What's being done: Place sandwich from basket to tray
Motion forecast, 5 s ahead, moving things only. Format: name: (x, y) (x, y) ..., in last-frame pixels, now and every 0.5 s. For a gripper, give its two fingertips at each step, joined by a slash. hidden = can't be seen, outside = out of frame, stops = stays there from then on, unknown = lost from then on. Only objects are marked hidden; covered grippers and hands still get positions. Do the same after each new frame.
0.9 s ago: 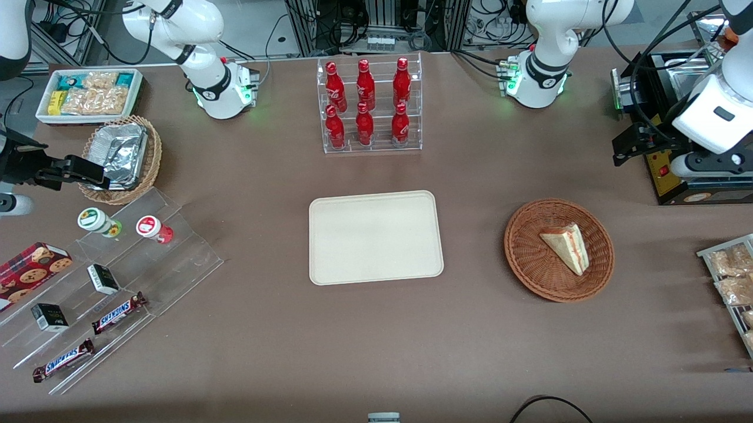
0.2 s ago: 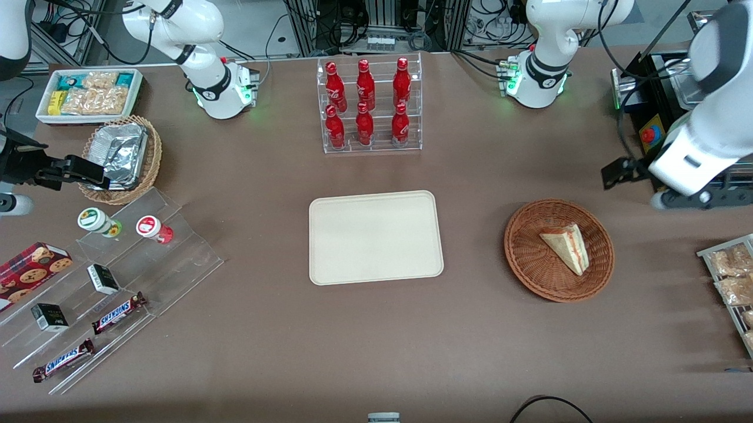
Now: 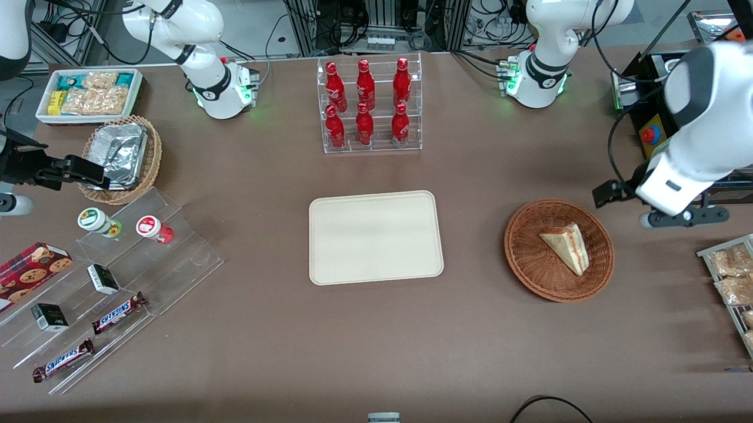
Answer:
triangular sandwich: (567, 247) (567, 247) (567, 247) (567, 247) (567, 247) (568, 247) (573, 249) (529, 244) (463, 243) (397, 242) (384, 237)
gripper: (598, 205)/(640, 201) (576, 237)/(605, 223) (565, 243)/(592, 228) (558, 245)/(585, 230) (555, 242)/(580, 228) (559, 239)/(571, 232) (567, 237)/(576, 233) (520, 223)/(530, 220) (440, 210)/(450, 209) (391, 223)/(397, 223) (377, 218)/(382, 218)

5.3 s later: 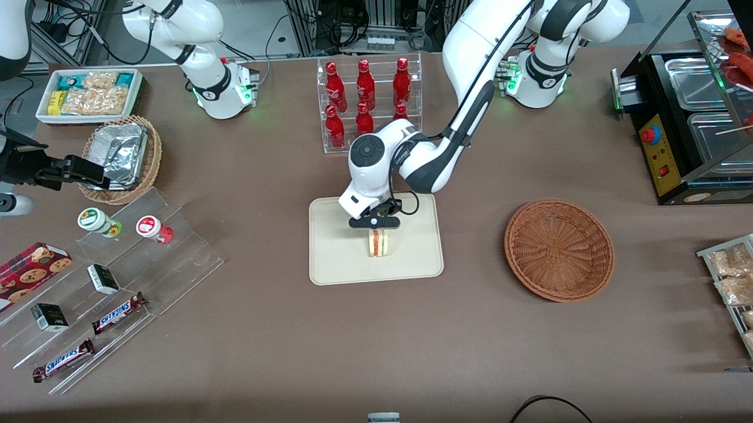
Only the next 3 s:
gripper: (377, 218)/(382, 218) (371, 220)/(387, 218) (372, 216)/(405, 210) (455, 197)/(496, 189) (545, 176)/(590, 172) (590, 160)/(636, 162) (596, 174)/(644, 175)

